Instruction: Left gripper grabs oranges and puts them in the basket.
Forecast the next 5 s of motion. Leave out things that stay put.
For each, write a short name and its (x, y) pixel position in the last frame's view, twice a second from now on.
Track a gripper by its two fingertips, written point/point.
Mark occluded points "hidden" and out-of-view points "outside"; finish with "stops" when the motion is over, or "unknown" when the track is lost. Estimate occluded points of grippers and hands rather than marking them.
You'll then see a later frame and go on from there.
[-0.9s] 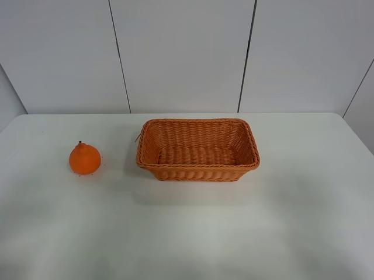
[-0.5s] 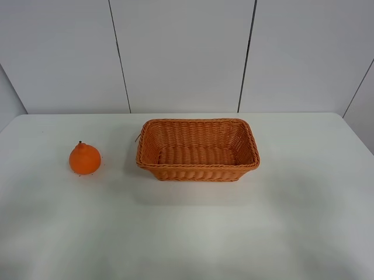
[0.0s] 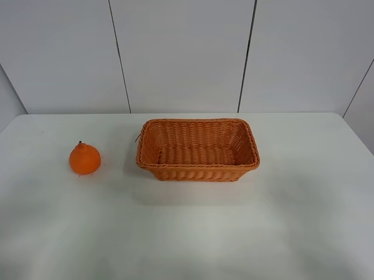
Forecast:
orange with stem: (85, 159) (85, 159) (85, 159) (85, 159) (85, 159) (83, 161) (77, 140) (71, 113) (142, 106) (188, 134) (201, 151)
left gripper: outside outside (0, 152)/(24, 149) (33, 127)/(65, 124) (66, 139)/(91, 136) (71, 157)/(94, 155) (65, 137)/(83, 139) (56, 105)/(71, 111) (129, 99)/(142, 105) (177, 127)/(189, 134) (180, 143)/(204, 154)

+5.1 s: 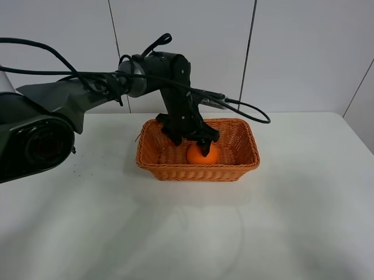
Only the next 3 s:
left gripper: (178, 145)/(205, 156) (158, 121)/(187, 129) (116, 96)/(146, 100) (55, 93)/(86, 91) (40, 99)/(72, 96) (11, 171)/(26, 168) outside

